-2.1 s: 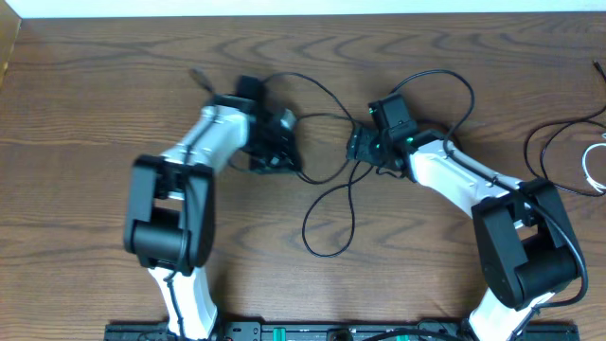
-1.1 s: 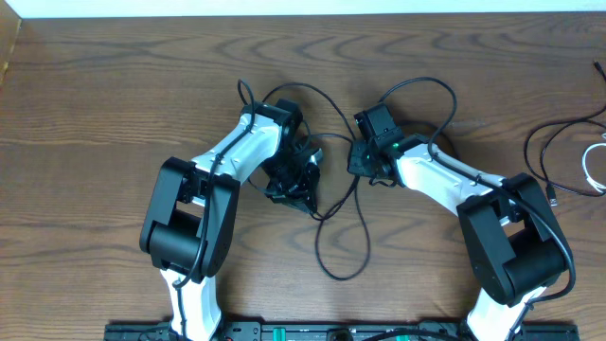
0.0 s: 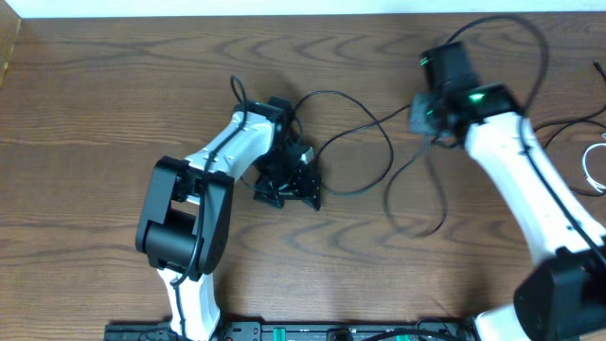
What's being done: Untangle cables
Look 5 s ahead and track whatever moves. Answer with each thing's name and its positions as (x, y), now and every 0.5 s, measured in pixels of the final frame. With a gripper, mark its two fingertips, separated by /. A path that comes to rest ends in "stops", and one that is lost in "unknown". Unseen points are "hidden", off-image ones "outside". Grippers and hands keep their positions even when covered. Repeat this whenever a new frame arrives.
long black cable: (383, 159) (401, 147) (396, 160) (393, 164) (392, 164) (393, 164) (394, 164) (395, 164) (402, 166) (464, 130) (548, 103)
robot's left gripper: (284, 206)/(318, 209) (262, 196)/(296, 193) (250, 194)/(283, 188) (250, 194)/(283, 188) (250, 195)/(283, 189) (250, 195)/(283, 189) (251, 195)/(284, 188) (236, 186)/(271, 182) (221, 175)/(259, 179) stops
robot's right gripper: (433, 115)/(433, 115) (482, 103)/(482, 103) (415, 140)/(415, 140) (403, 154)/(403, 154) (403, 151)/(407, 152) (400, 146)/(409, 150) (399, 149)/(407, 153) (403, 152)/(404, 153) (405, 154)/(405, 154) (482, 95)/(482, 95) outside

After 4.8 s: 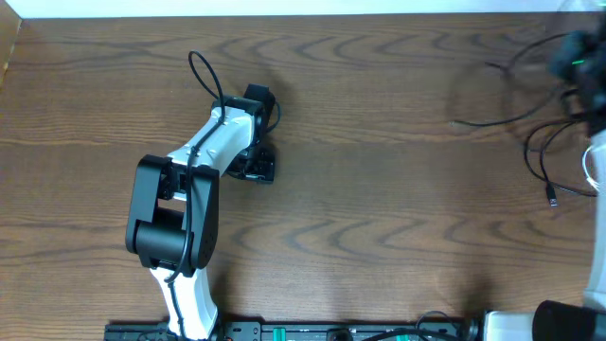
long black cable: (526, 85) (572, 124) (575, 134) stops
robot's left gripper: (221, 176)/(259, 182) (220, 176)/(259, 182) (220, 177)/(259, 183) (220, 177)/(258, 183) (232, 167)/(271, 171) (224, 137)/(270, 136) (198, 167)/(247, 162) (187, 179)/(238, 176) stops
robot's right gripper: (602, 52)/(602, 52) outside outside outside (564, 74)/(604, 88) (450, 118)/(496, 116) (453, 134)/(506, 127) (464, 182)/(524, 173) (462, 204)/(520, 196) (474, 170)/(539, 159) (468, 181)/(537, 167)

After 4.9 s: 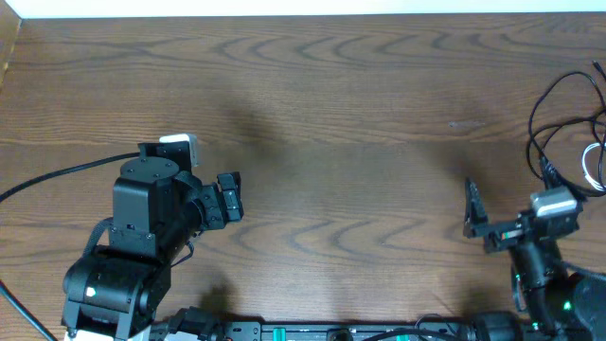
robot's left gripper: (186, 179)/(238, 176) (186, 179)/(238, 176) (186, 179)/(238, 176) (186, 179)/(238, 176) (186, 179)/(238, 176) (182, 180)/(234, 177) (178, 203)/(226, 199) (181, 202)/(225, 198) (182, 191)/(227, 189) stops
robot's right gripper: (468, 177)/(538, 163) (465, 183)/(532, 174) (447, 186)/(506, 178) (440, 196)/(494, 186) stops

